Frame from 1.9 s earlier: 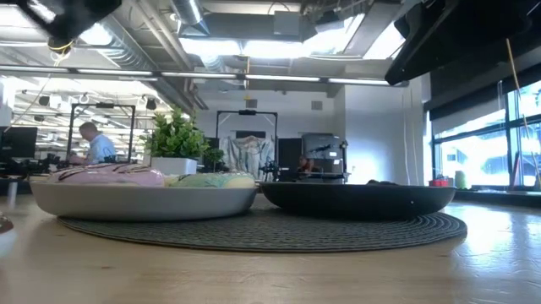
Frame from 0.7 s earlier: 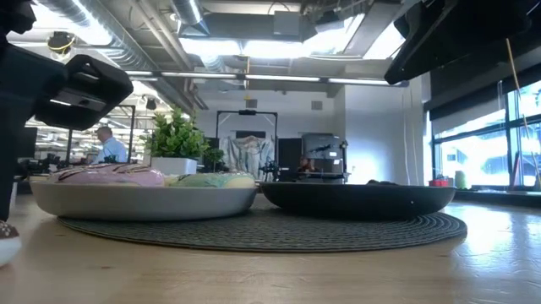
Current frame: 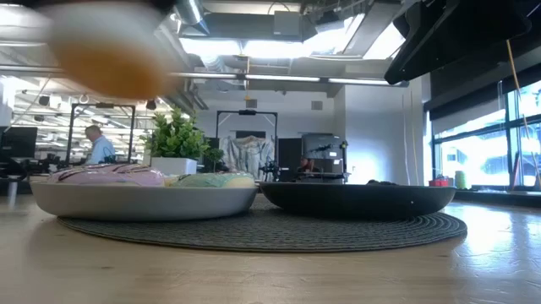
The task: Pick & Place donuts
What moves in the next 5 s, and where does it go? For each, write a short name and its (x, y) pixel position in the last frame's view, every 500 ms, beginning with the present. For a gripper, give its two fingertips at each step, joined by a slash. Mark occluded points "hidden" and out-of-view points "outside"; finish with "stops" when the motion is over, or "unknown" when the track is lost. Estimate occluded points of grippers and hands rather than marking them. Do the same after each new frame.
small chocolate sprinkled donut: (113, 49) (310, 87) (339, 149) (339, 174) (334, 179) (330, 183) (325, 188) hidden hidden hidden hidden
robot's left gripper: (135, 67)/(134, 67) (321, 90)/(321, 90) (344, 147)/(344, 147) (337, 180)/(337, 180) (337, 184)/(337, 184) (329, 179)/(329, 179) (322, 182)/(322, 182) (320, 182)/(323, 183) (319, 146)/(322, 145) (308, 111)/(309, 106) (304, 108)/(306, 101)
robot's right gripper: (401, 77)/(388, 80) (445, 87)/(431, 90) (452, 89)/(439, 92) (451, 88)/(438, 92) (451, 87)/(438, 91) (450, 86)/(437, 90) (450, 86)/(437, 90) (450, 86)/(437, 90) outside outside outside

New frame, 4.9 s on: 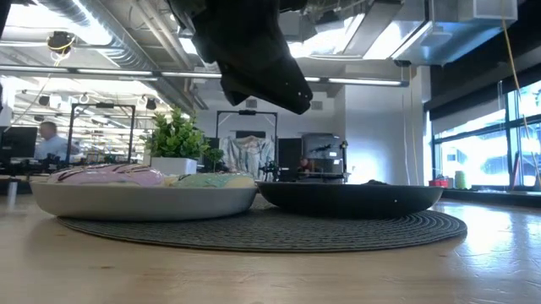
large chocolate-glazed donut: hidden hidden hidden hidden (271, 75) (222, 112) (171, 148) (163, 148) (161, 154) stops
robot's left gripper: (304, 108)/(305, 101) (303, 107)/(305, 100) (284, 79)/(283, 67) (202, 4)/outside outside outside outside outside outside outside outside
robot's right gripper: outside outside outside outside (315, 73)/(315, 73) (187, 103)/(187, 103) (179, 136)/(179, 136) (168, 130)/(174, 133) (210, 79)/(213, 87) outside/(361, 16) outside/(431, 18)

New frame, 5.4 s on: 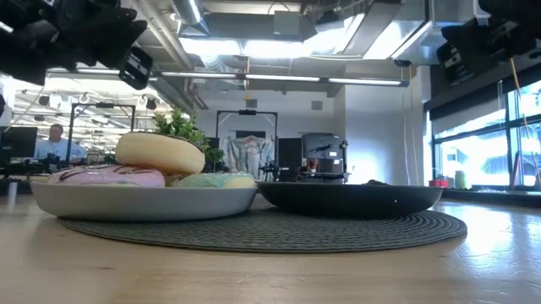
robot's left gripper: (145, 21)/(137, 14) (135, 30)/(127, 24) (144, 39)/(139, 34) (151, 27)/(147, 22) (144, 40)/(140, 35) (137, 53)/(133, 49) (130, 60)/(125, 56) (139, 70)/(136, 66) (142, 72)/(139, 69) stops
robot's right gripper: (480, 0)/(444, 28) (484, 28)/(451, 51) (494, 30)/(460, 50) (489, 38)/(457, 57) (491, 37)/(458, 57) (496, 34)/(462, 54) (495, 36)/(461, 53) (470, 50)/(445, 64) (456, 54)/(436, 66) stops

